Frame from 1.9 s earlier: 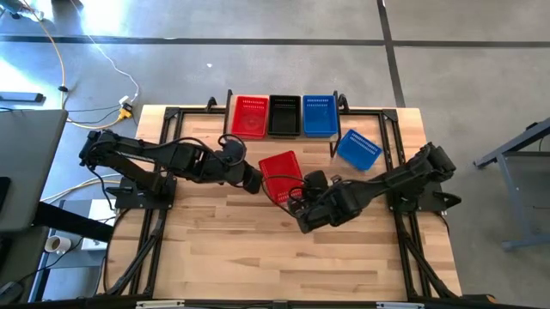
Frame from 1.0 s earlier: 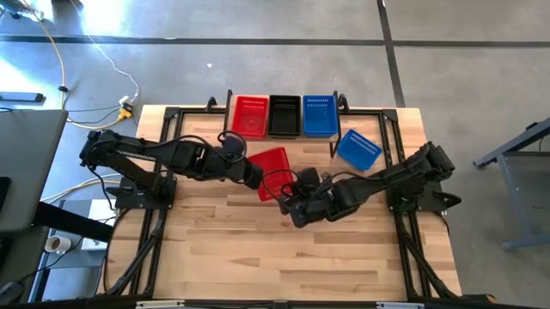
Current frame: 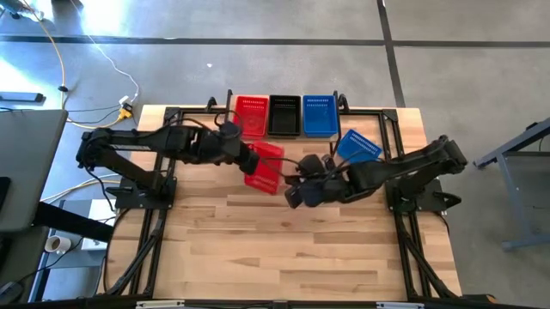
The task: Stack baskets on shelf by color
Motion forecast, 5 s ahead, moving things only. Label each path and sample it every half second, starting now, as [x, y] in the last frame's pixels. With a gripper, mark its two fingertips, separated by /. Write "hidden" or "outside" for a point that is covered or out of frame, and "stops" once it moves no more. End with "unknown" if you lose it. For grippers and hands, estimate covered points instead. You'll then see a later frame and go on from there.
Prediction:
red plastic basket: [264, 167] [259, 142] [247, 112] [243, 100] [243, 92] [244, 96] [245, 103] [247, 107] [248, 110] stops
robot's left gripper: [252, 152]/[252, 152] [246, 127]/[246, 127] [232, 99]/[232, 99] [226, 88]/[226, 88] [230, 84]/[230, 84] [229, 87]/[229, 87] [233, 93]/[233, 93] [236, 100]/[236, 100] stops
robot's right gripper: [287, 176]/[294, 170] [299, 164]/[305, 157] [301, 155]/[307, 149] [303, 143]/[310, 138] [305, 134]/[313, 129] [307, 131]/[314, 125] [309, 132]/[315, 126] stops

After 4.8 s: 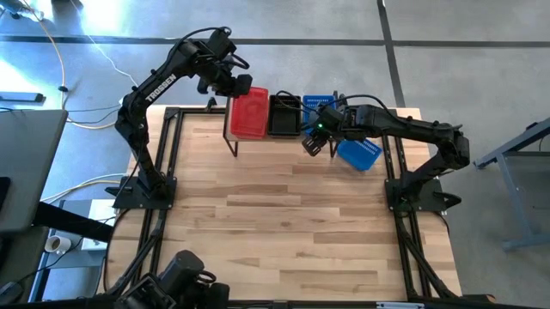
robot's left gripper: [237, 97]/[239, 97] [234, 97]/[239, 97] [230, 82]/[235, 83] [247, 83]/[252, 88] [248, 83]/[251, 89] [248, 85]/[251, 90] [250, 89]/[250, 91] [247, 89]/[248, 92] [250, 95]/[252, 99] [249, 117]/[251, 121] [241, 120]/[242, 125]

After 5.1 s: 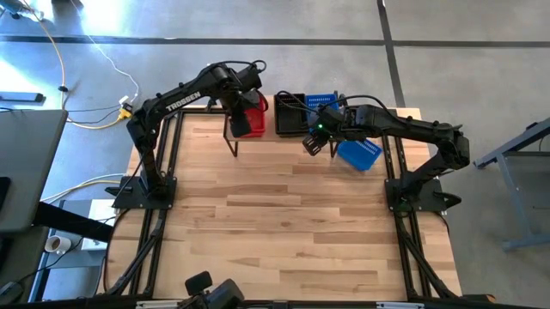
robot's left gripper: [239, 120]/[241, 124] [242, 118]/[243, 122] [256, 103]/[258, 108] [277, 100]/[279, 105] [285, 109]/[286, 114] [283, 116]/[284, 120] [278, 117]/[279, 122] [276, 120]/[278, 124] [279, 126]/[280, 131] [279, 124]/[280, 129] [282, 110]/[284, 115]
robot's right gripper: [313, 133]/[320, 128] [313, 133]/[320, 127] [319, 128]/[327, 124] [323, 125]/[331, 122] [323, 126]/[331, 122] [323, 126]/[332, 122] [324, 126]/[332, 122] [324, 126]/[332, 122] [324, 126]/[332, 122] [324, 126]/[332, 122] [332, 128]/[340, 124]

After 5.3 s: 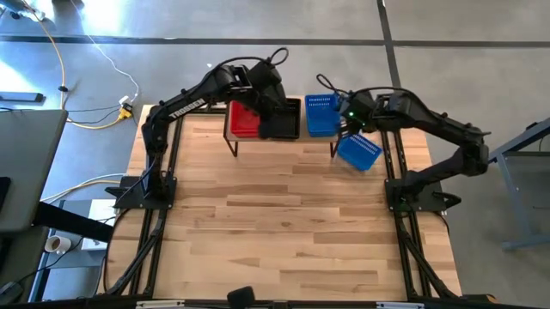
blue plastic basket: [359, 150] [359, 150] [359, 150] [359, 150] [359, 150] [359, 150] [359, 150] [359, 150] [358, 142] [358, 129] [357, 113]
robot's left gripper: [278, 115]/[279, 120] [272, 119]/[273, 124] [273, 124]/[274, 129] [271, 127]/[272, 132] [271, 126]/[272, 132] [271, 125]/[272, 131] [266, 113]/[267, 118] stops
robot's right gripper: [349, 123]/[358, 120] [366, 115]/[375, 113] [374, 113]/[383, 112] [367, 120]/[375, 118] [363, 126]/[370, 124] [359, 131]/[366, 129] [355, 132]/[363, 130] [360, 145]/[367, 142] [368, 139]/[369, 139] [368, 126]/[368, 126] [370, 112]/[370, 112]

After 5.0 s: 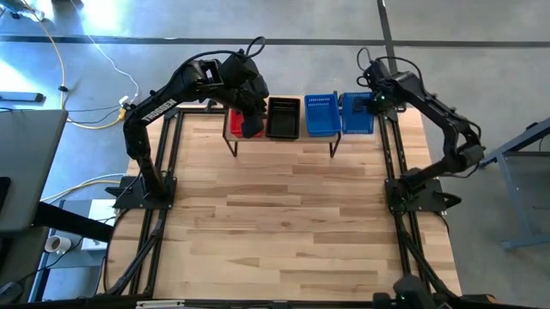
blue plastic basket: [357, 113] [359, 99] [361, 83] [361, 71] [354, 71] [345, 76] [334, 88] [327, 99] [325, 106] [326, 109] [326, 111]
robot's left gripper: [266, 112]/[267, 117] [266, 112]/[267, 117] [266, 112]/[267, 117] [266, 112]/[267, 117] [267, 115]/[268, 120] [269, 117]/[270, 123] [272, 121]/[273, 127] [263, 127]/[264, 132] [259, 138]/[261, 143] stops
robot's right gripper: [370, 112]/[370, 112] [370, 98]/[370, 98] [372, 88]/[372, 88] [374, 69]/[374, 69] [374, 60]/[374, 60] [355, 74]/[355, 74] [342, 85]/[342, 85] [335, 97]/[335, 97] [335, 104]/[335, 104] [336, 108]/[336, 108] [337, 109]/[337, 109]

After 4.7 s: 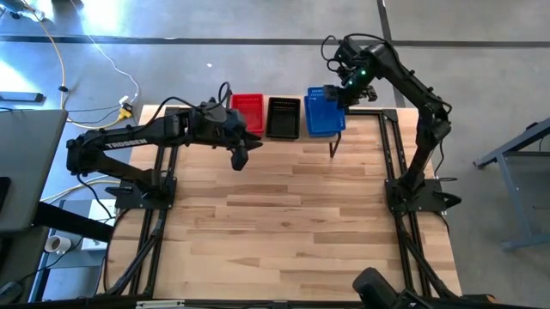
robot's left gripper: [261, 140]/[262, 144] [261, 140]/[262, 144] [261, 140]/[262, 144] [261, 140]/[262, 144] [262, 139]/[263, 143] [259, 131]/[261, 136] [249, 137]/[251, 142] [248, 143]/[249, 148] [246, 145]/[247, 151] stops
robot's right gripper: [337, 109]/[337, 109] [336, 110]/[336, 110] [337, 109]/[337, 109] [334, 109]/[339, 109] [338, 110]/[343, 109] [316, 133]/[319, 129] [292, 149]/[294, 145] [288, 151]/[292, 147] [291, 141]/[295, 137] [298, 138]/[302, 135] [335, 113]/[341, 111]

